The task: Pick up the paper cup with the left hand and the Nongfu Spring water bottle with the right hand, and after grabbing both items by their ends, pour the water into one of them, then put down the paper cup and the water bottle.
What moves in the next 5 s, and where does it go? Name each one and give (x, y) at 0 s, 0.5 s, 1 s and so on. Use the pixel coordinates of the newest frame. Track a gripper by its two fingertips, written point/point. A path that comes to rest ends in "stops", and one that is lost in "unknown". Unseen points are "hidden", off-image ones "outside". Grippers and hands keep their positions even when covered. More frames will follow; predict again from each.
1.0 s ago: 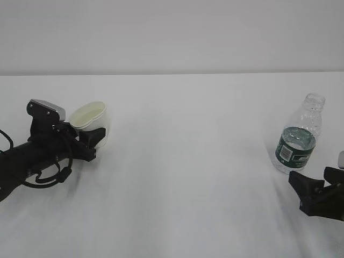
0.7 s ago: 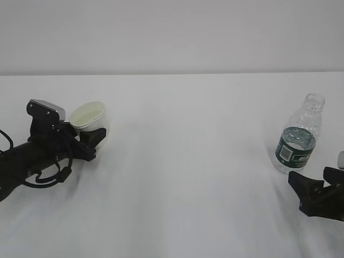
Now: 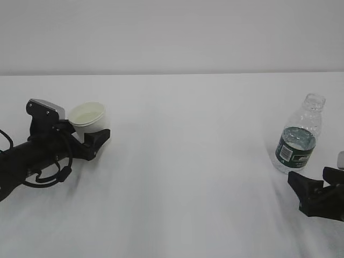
robot's left gripper: (85, 123)/(108, 132) (76, 139)/(100, 146) (57, 120)/(84, 126) (24, 121)/(55, 129) outside/(19, 112) outside outside outside outside stops
robot's right gripper: (291, 178)/(320, 173) (292, 177)/(321, 173) (301, 148)/(332, 146) (328, 118)/outside outside outside outside stops

